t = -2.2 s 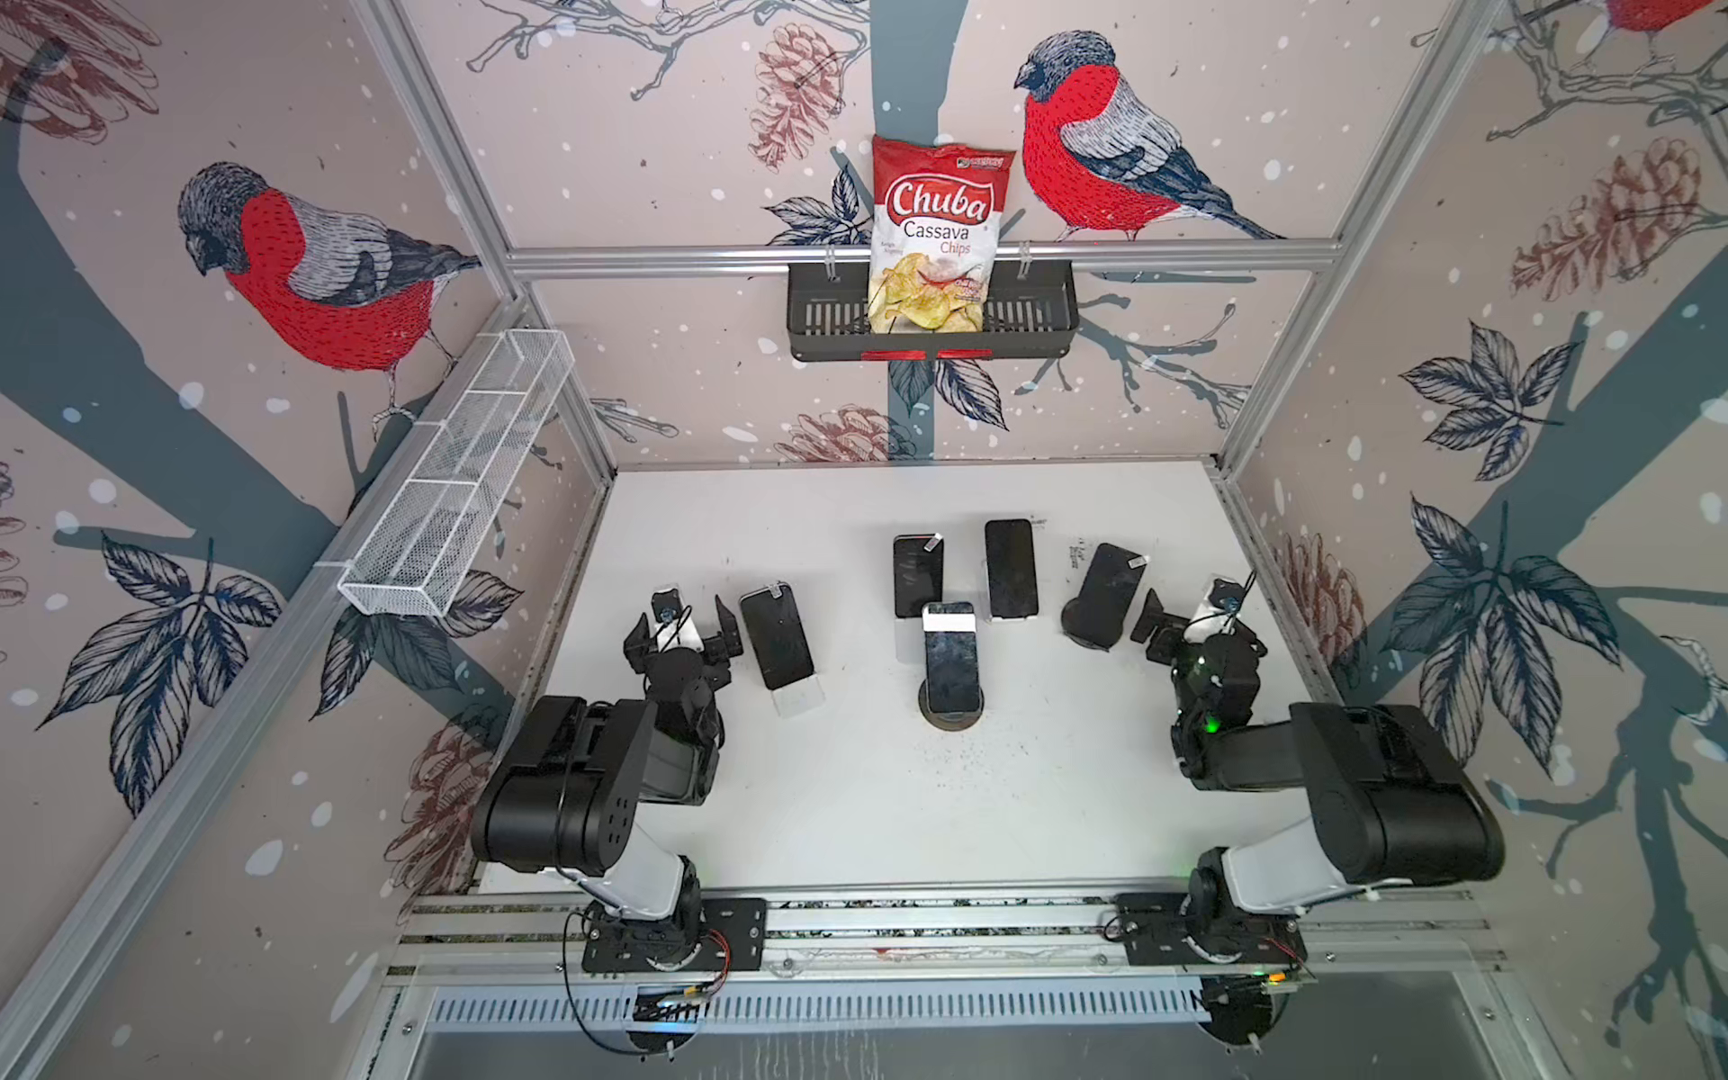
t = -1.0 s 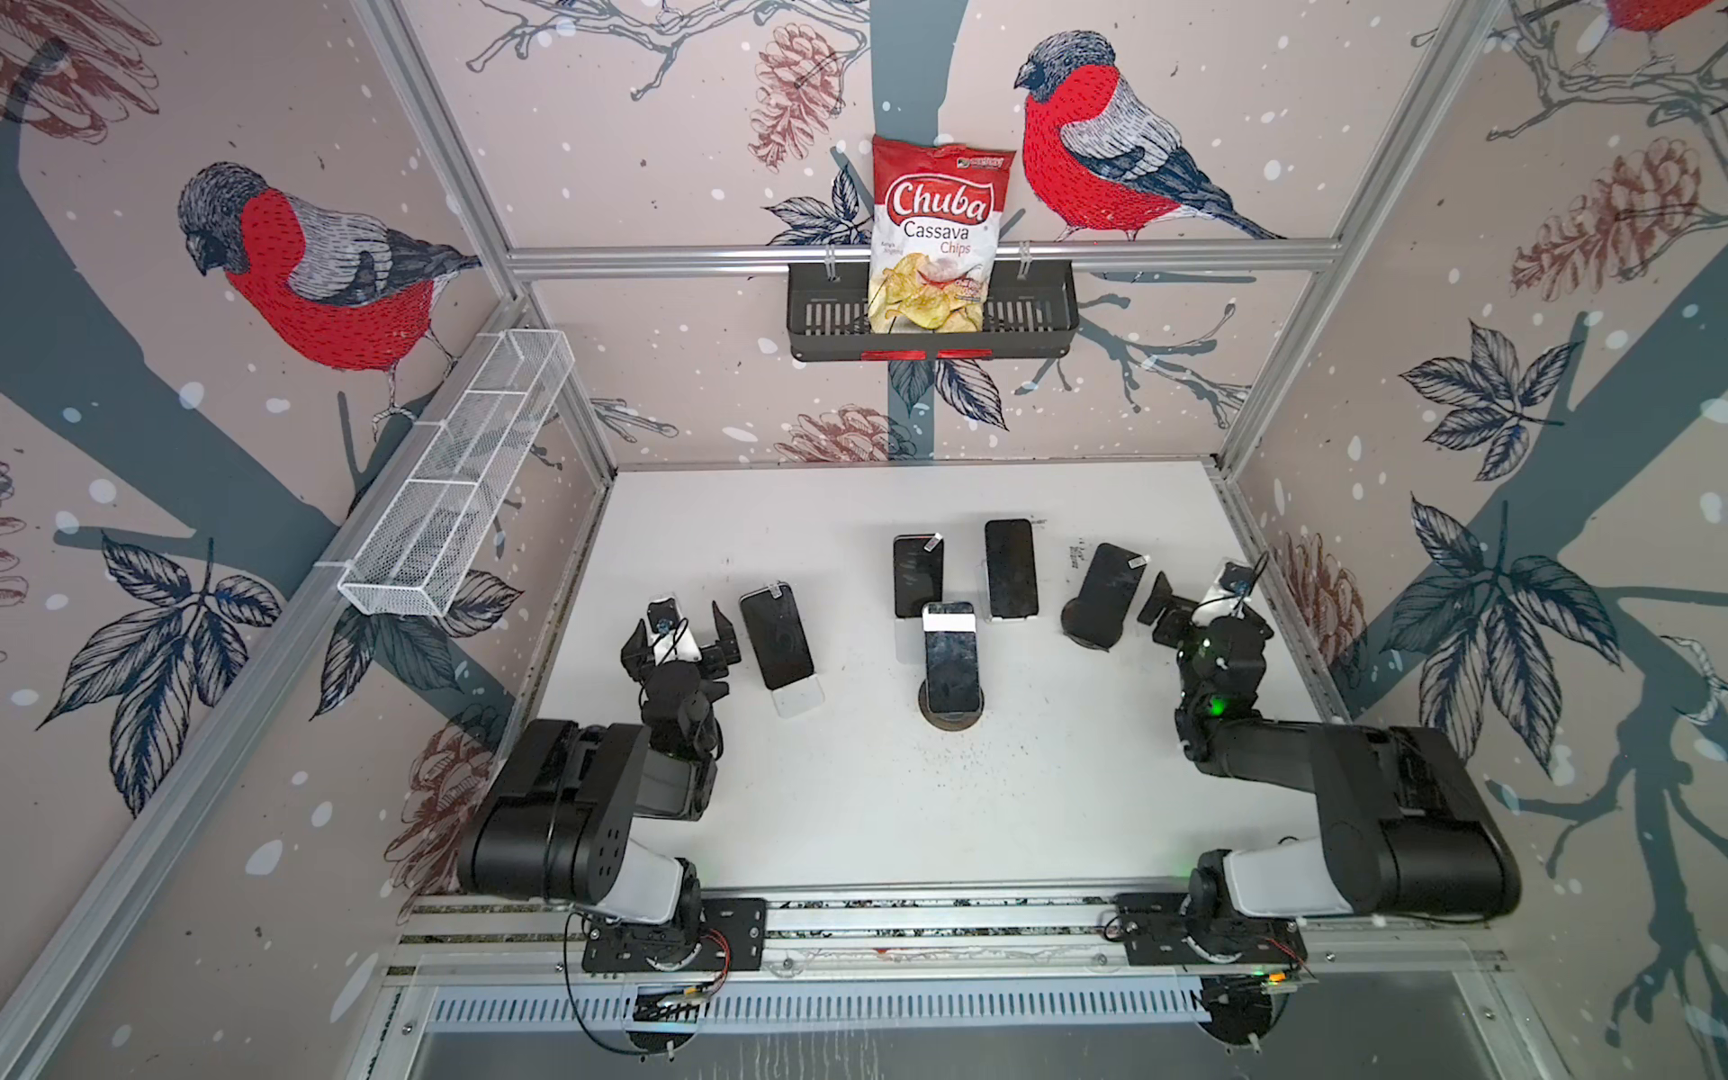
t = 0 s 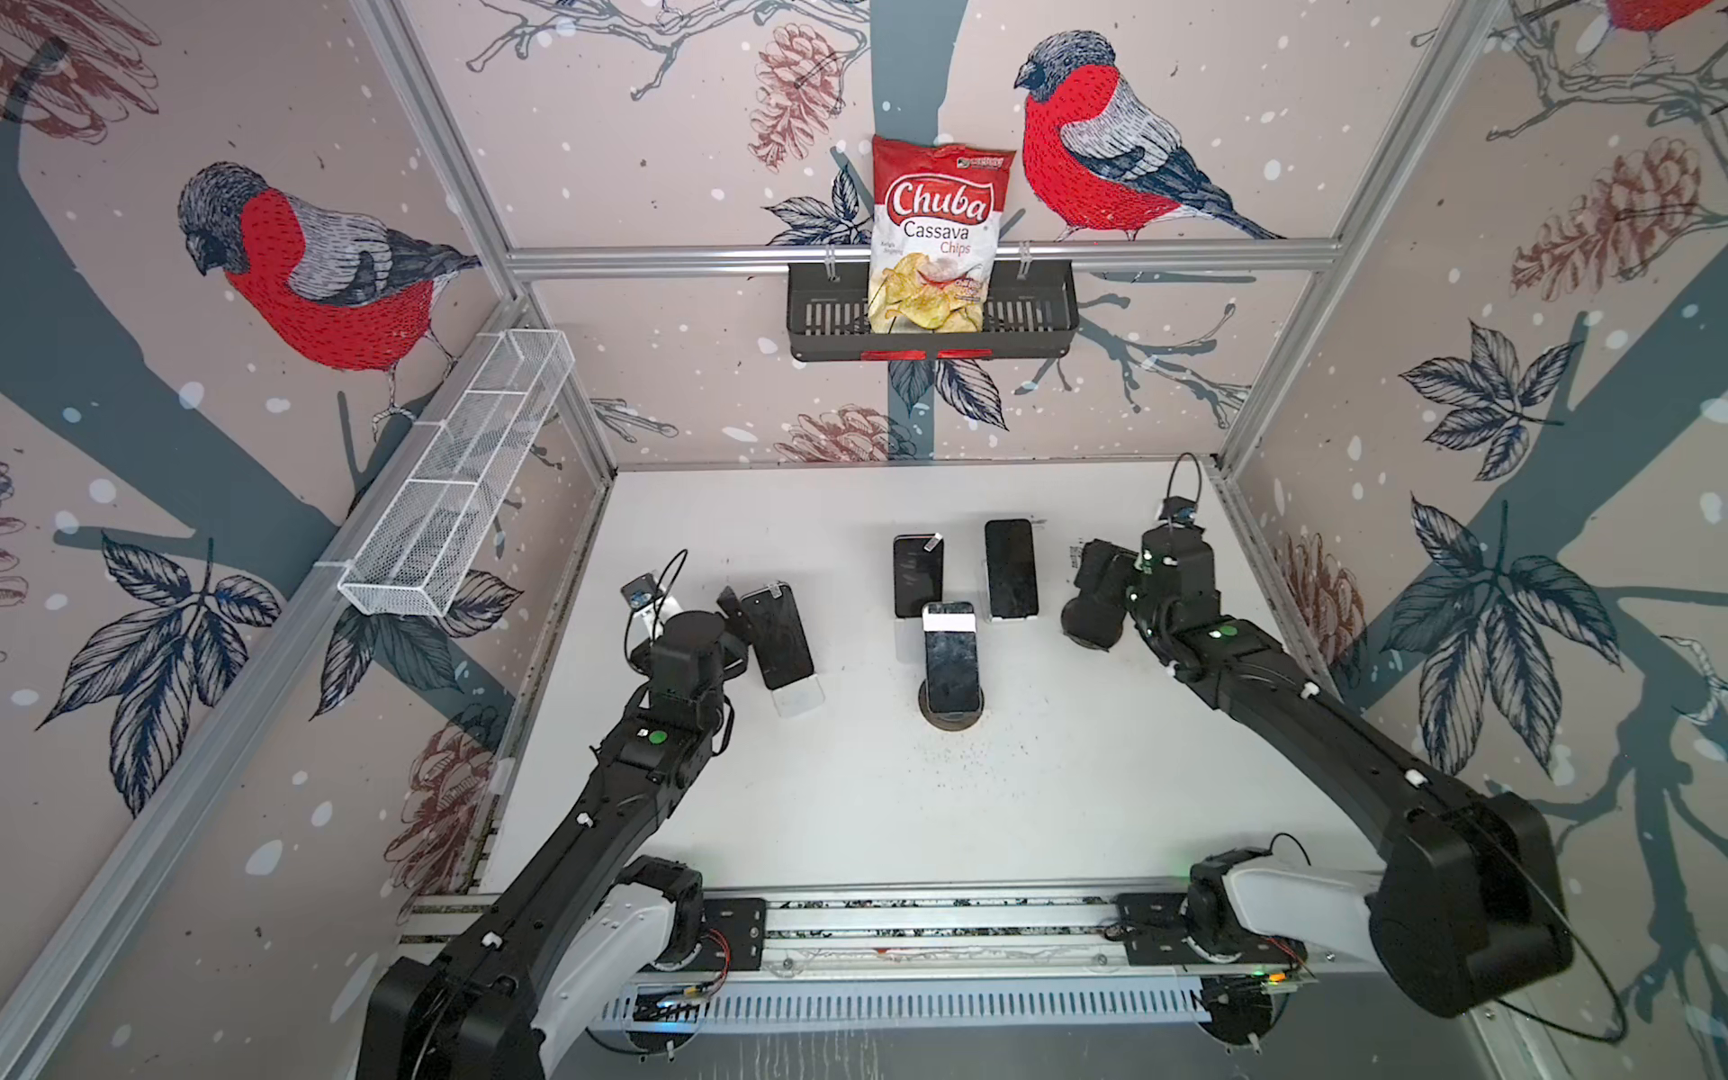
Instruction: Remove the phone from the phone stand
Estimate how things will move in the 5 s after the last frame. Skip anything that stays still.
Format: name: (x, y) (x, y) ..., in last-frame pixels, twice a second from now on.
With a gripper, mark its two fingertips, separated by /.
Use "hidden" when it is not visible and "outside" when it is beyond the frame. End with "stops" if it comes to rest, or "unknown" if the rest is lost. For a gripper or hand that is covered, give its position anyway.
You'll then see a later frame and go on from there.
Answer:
robot's left gripper: (669, 627)/(730, 592) (784, 627)/(845, 613) (827, 623)/(888, 620) (832, 627)/(892, 628) (835, 637)/(892, 633) (846, 635)/(903, 632) (847, 631)/(904, 630) (843, 625)/(902, 624) (847, 626)/(905, 626) (851, 620)/(911, 621) (858, 614)/(917, 616)
robot's right gripper: (1087, 547)/(1151, 569) (981, 577)/(1047, 579) (930, 625)/(999, 619) (924, 646)/(994, 638) (937, 660)/(1005, 650) (923, 660)/(989, 650) (916, 658)/(979, 648) (921, 659)/(973, 652) (923, 658)/(972, 652) (918, 650)/(968, 643) (936, 627)/(986, 622)

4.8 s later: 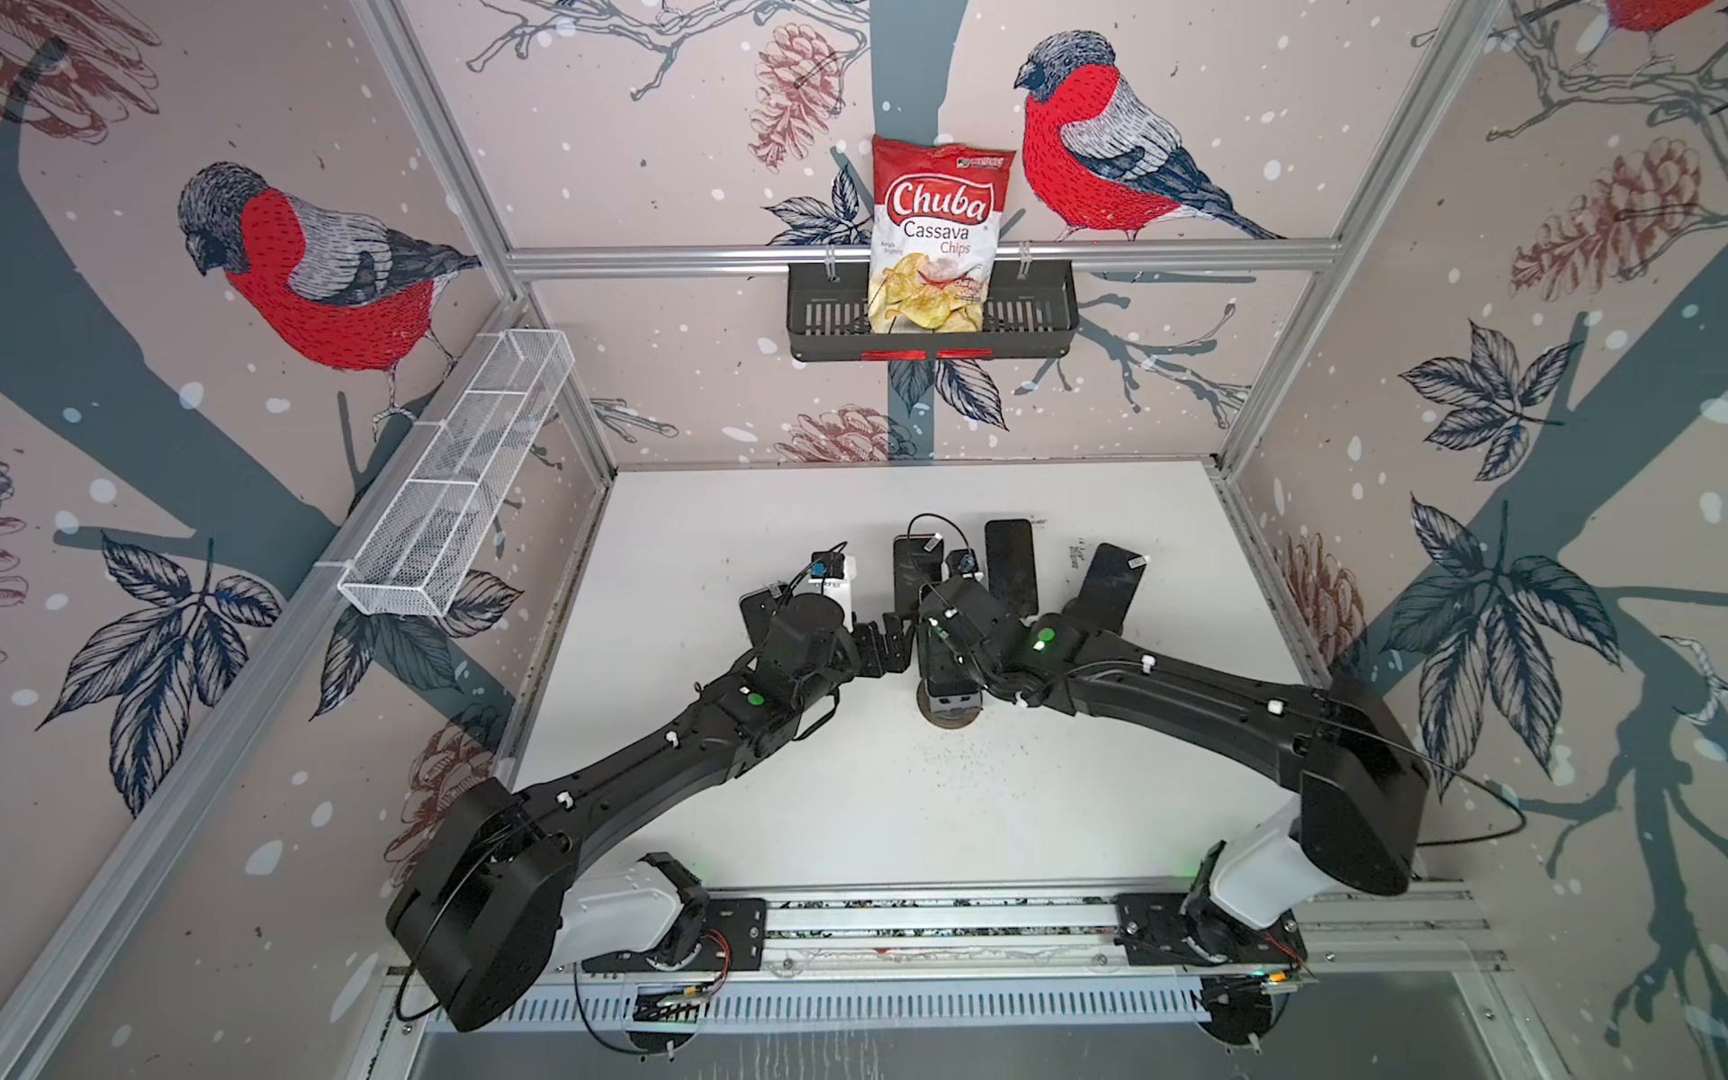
black phone with reflective screen: (950, 640) (1007, 624) (1025, 659) (1043, 693) (1042, 715) (1035, 717) (1030, 720) stops
robot's right gripper: (921, 638)/(971, 632) (980, 619)/(1031, 619) (1026, 652)/(1077, 657) (1026, 695)/(1075, 699) (1014, 711)/(1063, 714) (1008, 712)/(1057, 714) (1003, 716)/(1052, 717) stops

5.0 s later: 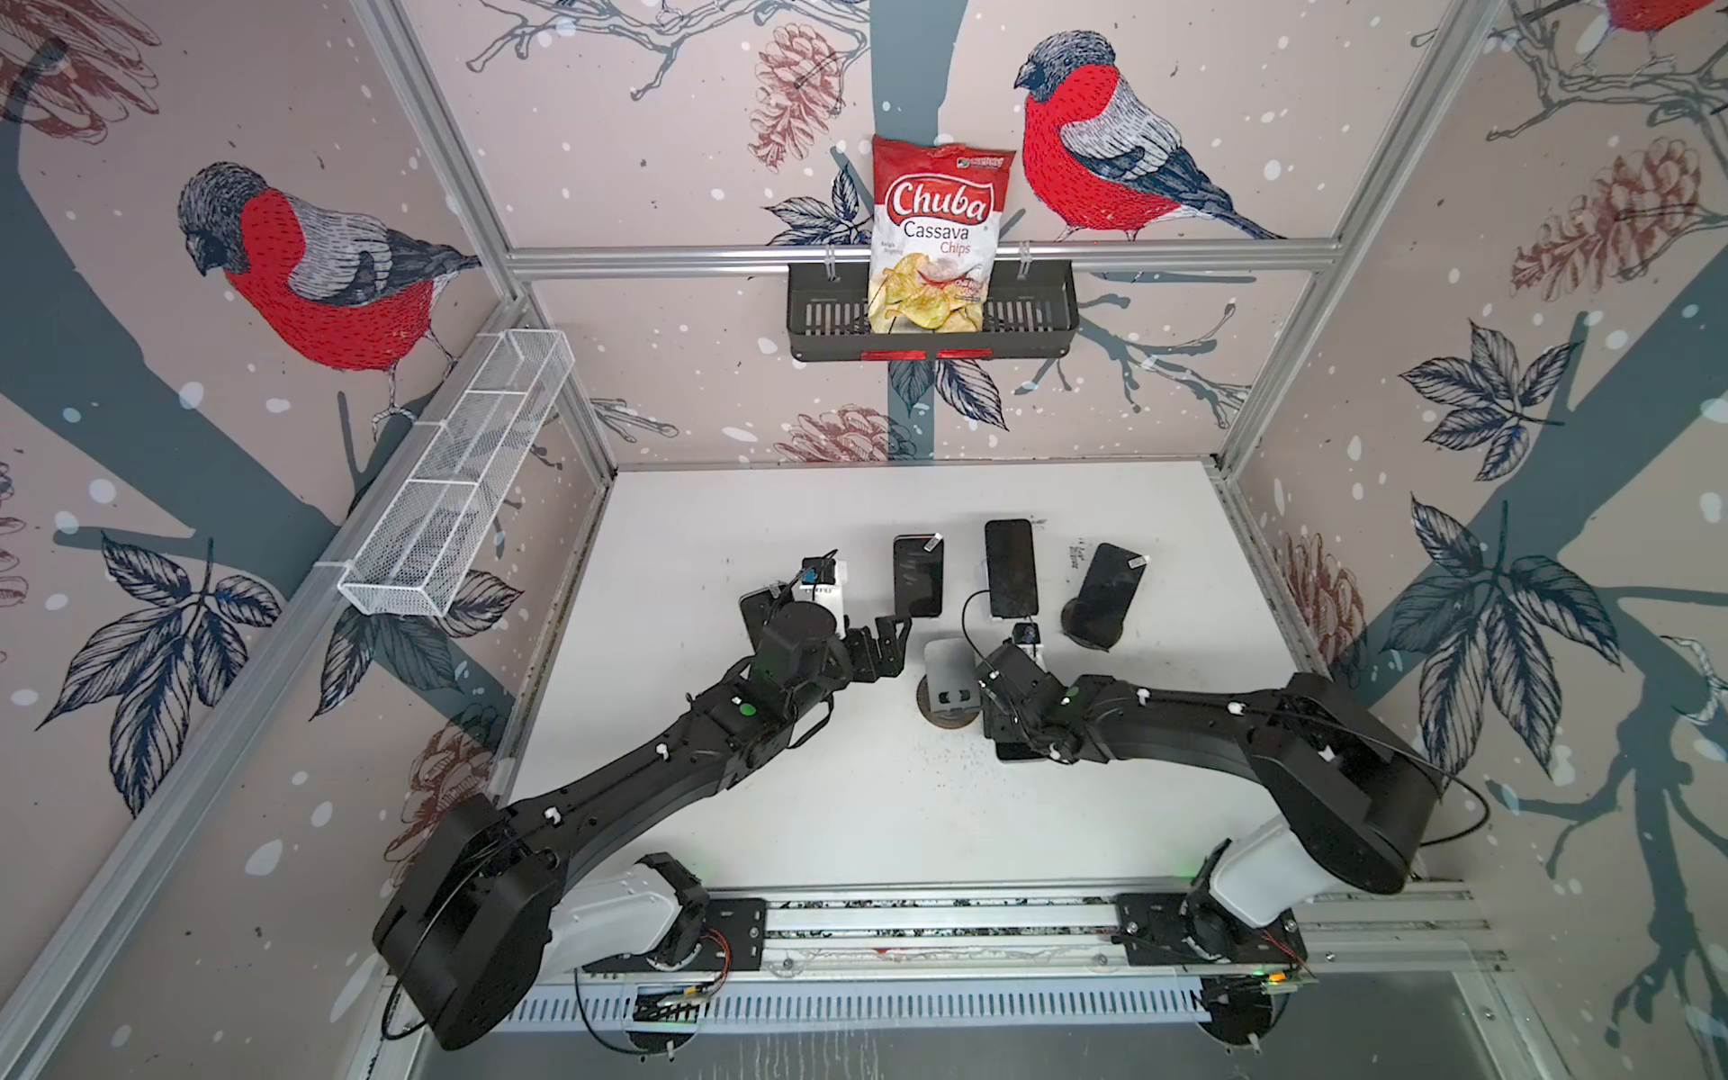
robot's left gripper: (850, 619)/(909, 620) (849, 620)/(908, 621) (848, 623)/(907, 624) (847, 623)/(906, 625) (845, 621)/(905, 622) (844, 621)/(903, 622) (842, 619)/(902, 621) (842, 620)/(902, 622) (839, 616)/(899, 619) (829, 615)/(890, 617) (815, 617)/(878, 617)
robot's right gripper: (994, 711)/(1041, 710) (994, 712)/(1042, 711) (993, 712)/(1045, 711) (991, 711)/(1048, 710) (1009, 684)/(1075, 689) (1006, 653)/(1073, 657) (953, 659)/(1019, 653) (927, 671)/(992, 661) (919, 675)/(984, 663) (921, 675)/(968, 665) (898, 661)/(942, 647)

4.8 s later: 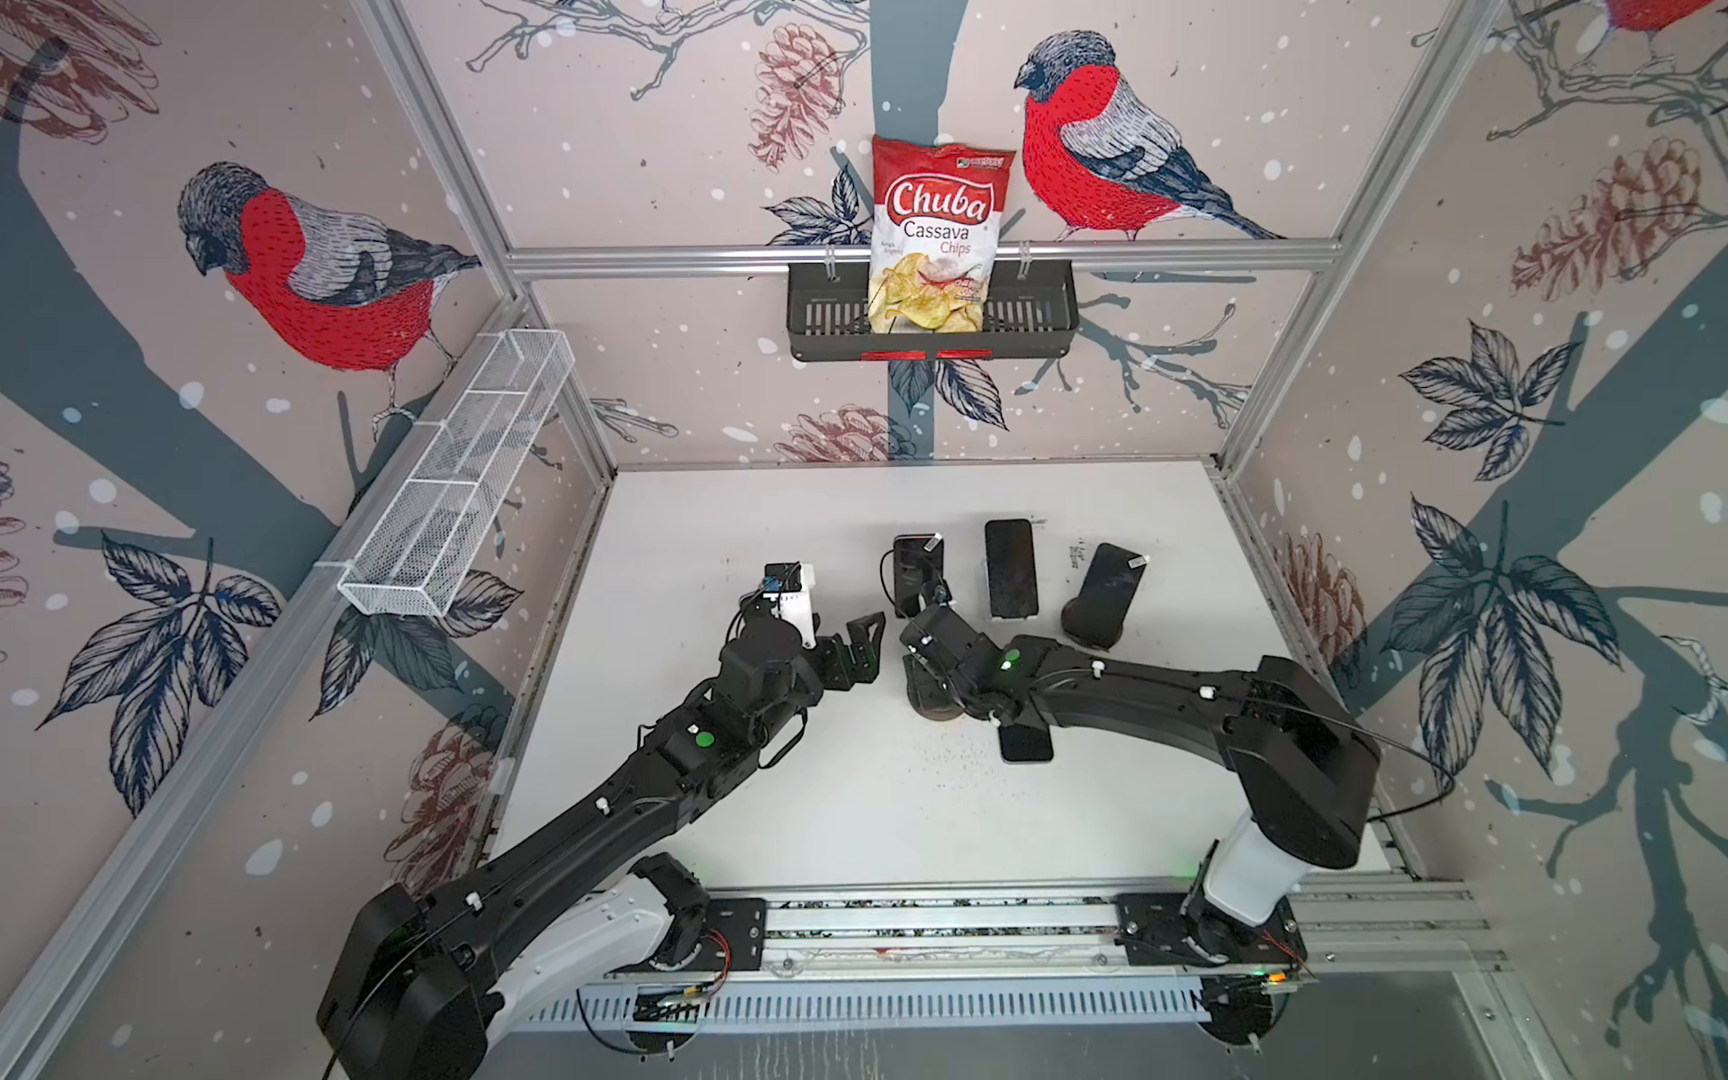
grey phone stand with wooden base: (937, 675) (898, 658) (868, 642) (858, 631) (856, 629) (856, 629) (856, 629) (856, 629) (856, 629) hidden hidden
robot's left gripper: (820, 617)/(882, 618) (808, 617)/(871, 617) (793, 619)/(857, 617) (789, 621)/(854, 619) (787, 620)/(853, 618) (788, 621)/(854, 620) (804, 623)/(868, 623) (839, 625)/(901, 627) (870, 632)/(931, 639) (887, 622)/(948, 637) (891, 616)/(952, 634)
robot's right gripper: (911, 669)/(956, 657) (872, 656)/(915, 639) (843, 636)/(884, 619) (830, 629)/(872, 613) (823, 627)/(869, 609) (824, 607)/(878, 587) (869, 607)/(927, 591) (973, 601)/(1038, 602) (1069, 595)/(1135, 616) (1086, 596)/(1150, 622) (1080, 587)/(1142, 612)

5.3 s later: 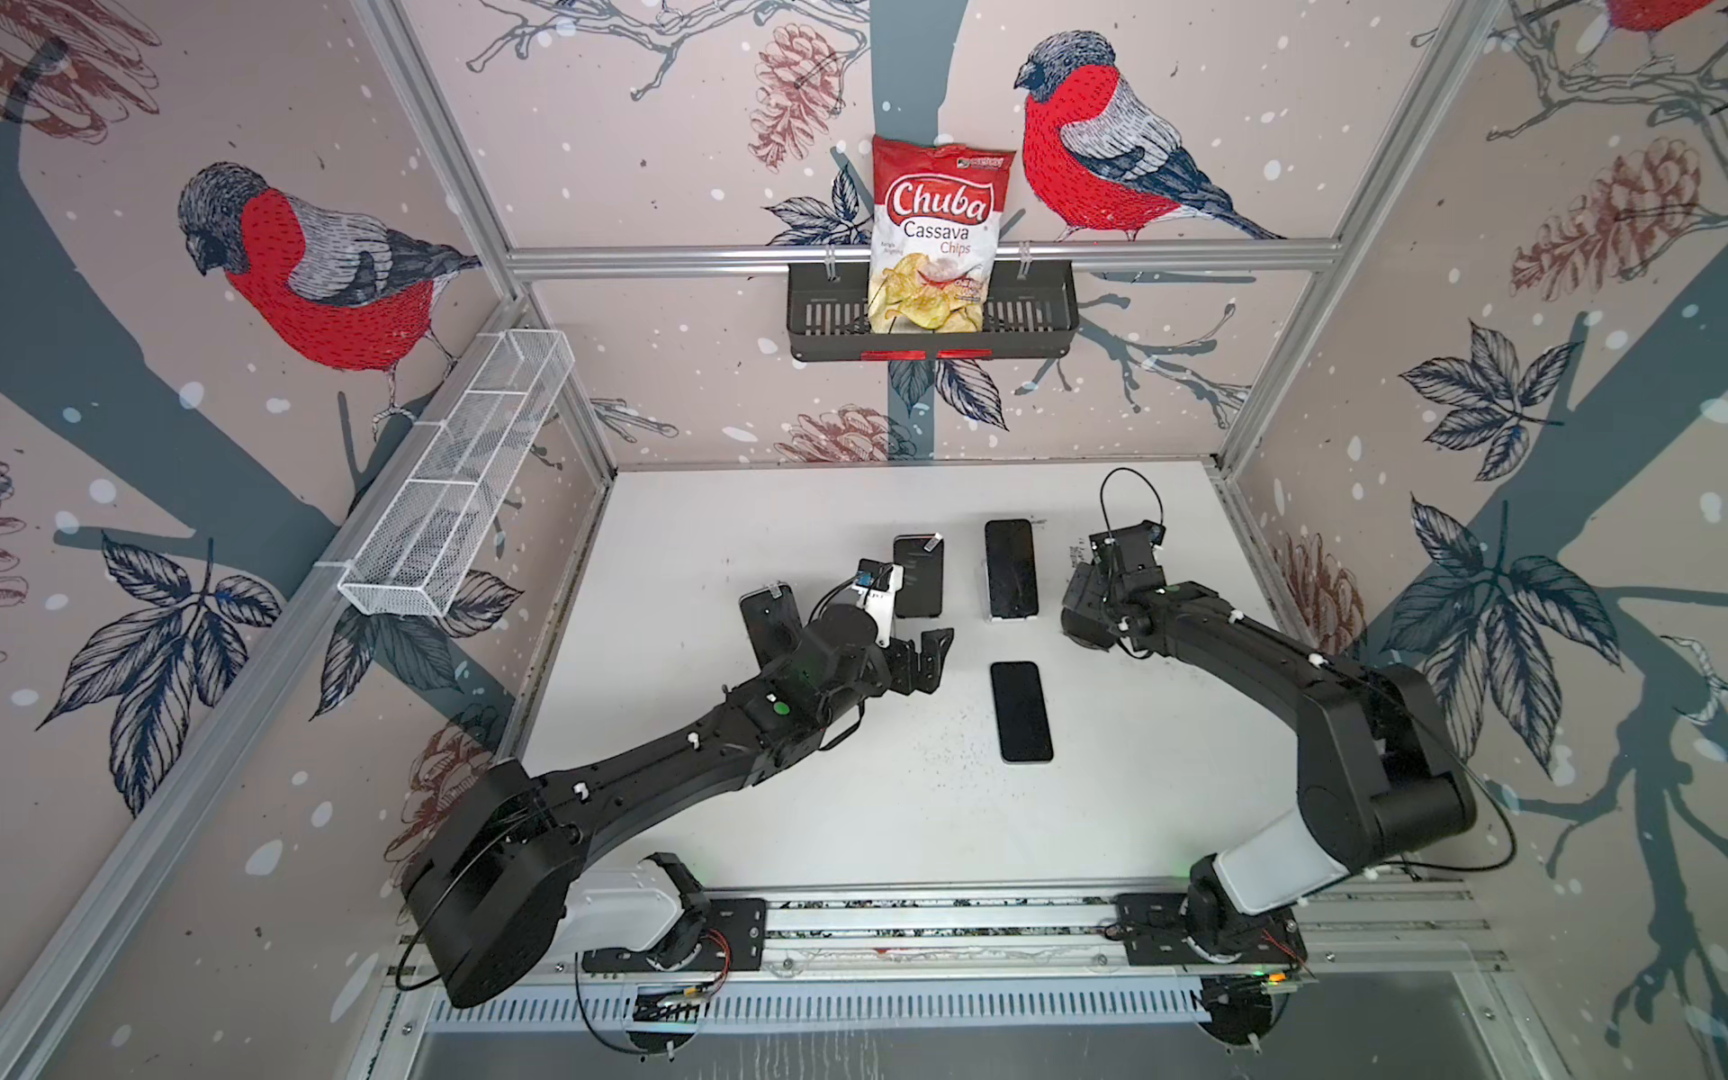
black phone with small sticker: (1104, 594) (1104, 594) (1105, 593) (1108, 592) (1111, 604) (1104, 652) (1100, 696) (1093, 715) (1089, 723) (1084, 714) (1083, 704)
robot's right gripper: (1082, 587)/(1142, 611) (1083, 587)/(1131, 606) (1084, 588)/(1130, 606) (1088, 585)/(1135, 599) (1088, 598)/(1138, 610) (1076, 647)/(1125, 657) (1073, 686)/(1122, 697) (1068, 706)/(1118, 718) (1061, 714)/(1110, 724) (1058, 712)/(1105, 720) (1054, 700)/(1102, 707)

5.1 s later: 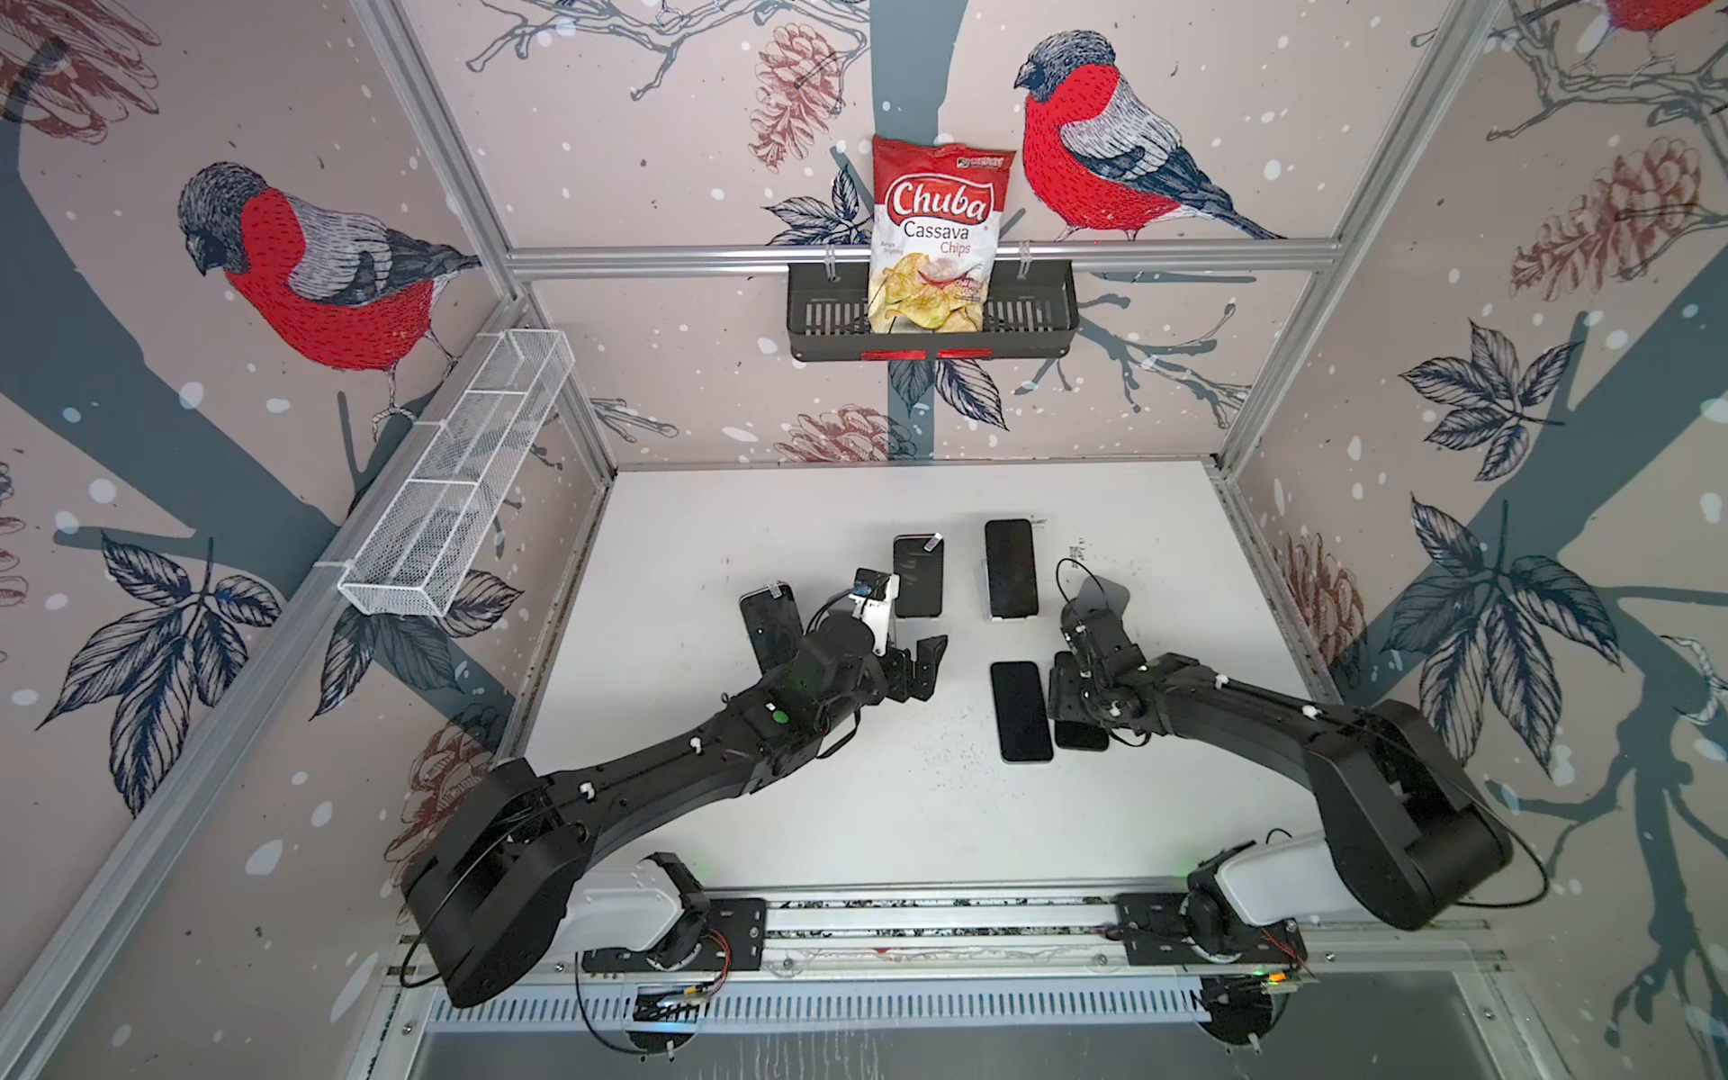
dark grey round phone stand: (1093, 613) (1093, 613) (1093, 613) (1093, 613) (1093, 613) (1093, 613) (1093, 613) (1093, 610) (1092, 599) (1094, 578) (1099, 567)
robot's right gripper: (1054, 699)/(1103, 705) (1052, 695)/(1103, 701) (1051, 701)/(1099, 706) (1052, 703)/(1107, 711) (1051, 682)/(1111, 693) (1080, 622)/(1141, 642) (1074, 600)/(1137, 624) (1073, 594)/(1121, 613) (1074, 590)/(1116, 603) (1068, 571)/(1110, 570) (1073, 563)/(1112, 558)

